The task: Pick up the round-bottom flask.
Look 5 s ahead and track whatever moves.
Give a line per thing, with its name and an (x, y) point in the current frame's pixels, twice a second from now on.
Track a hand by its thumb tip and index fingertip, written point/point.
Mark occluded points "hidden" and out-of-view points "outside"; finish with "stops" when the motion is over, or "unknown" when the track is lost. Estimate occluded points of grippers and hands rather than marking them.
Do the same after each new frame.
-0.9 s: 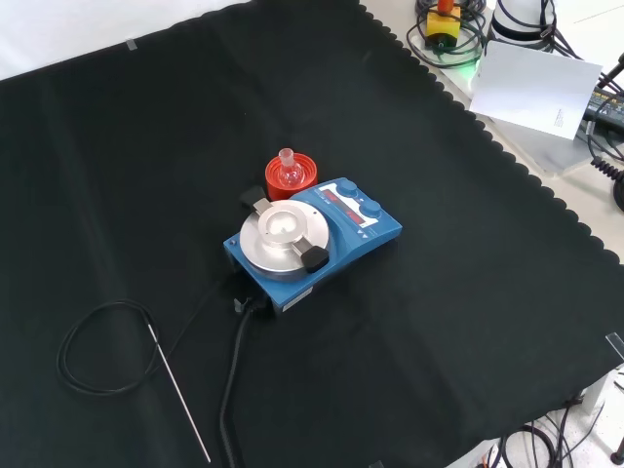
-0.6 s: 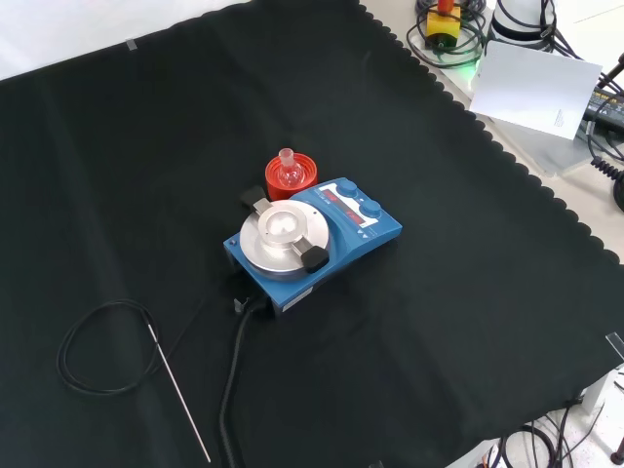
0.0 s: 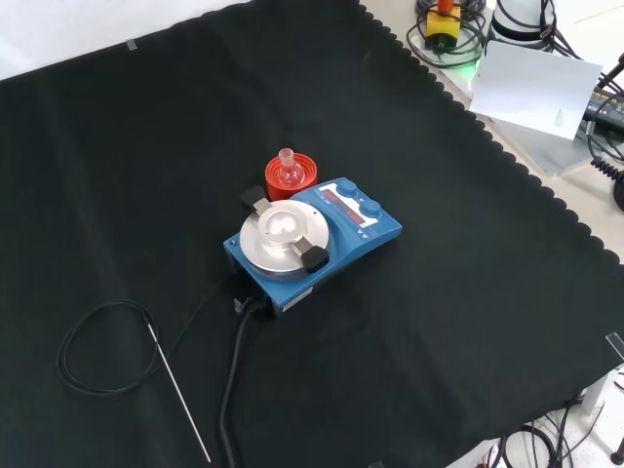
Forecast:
five-fingered robot hand: outside outside outside (294, 33)/(242, 23) (303, 89)/(246, 81) (309, 121)/(251, 114) (315, 146)/(256, 140) (315, 157)/(260, 151) (312, 161)/(260, 157) (308, 165)/(260, 160) (305, 164)/(273, 160)

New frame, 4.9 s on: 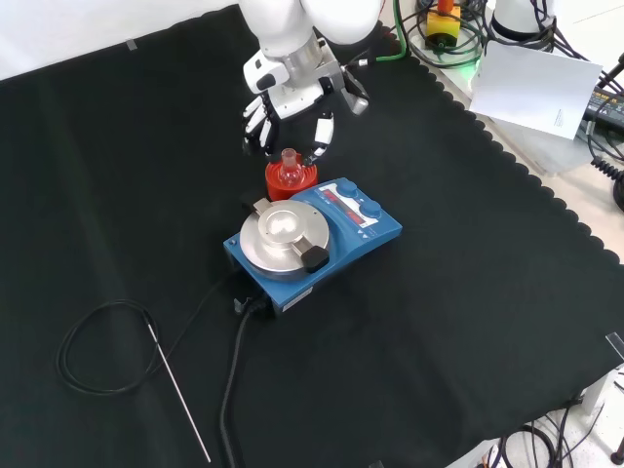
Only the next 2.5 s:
glass round-bottom flask: (291, 171) (290, 171) (290, 170) (290, 169) (289, 167) (290, 155)
five-fingered robot hand: (305, 164)/(272, 159) (302, 166)/(275, 163) (303, 162)/(270, 157) (303, 159)/(265, 151) (305, 157)/(276, 150) (304, 149)/(272, 138)

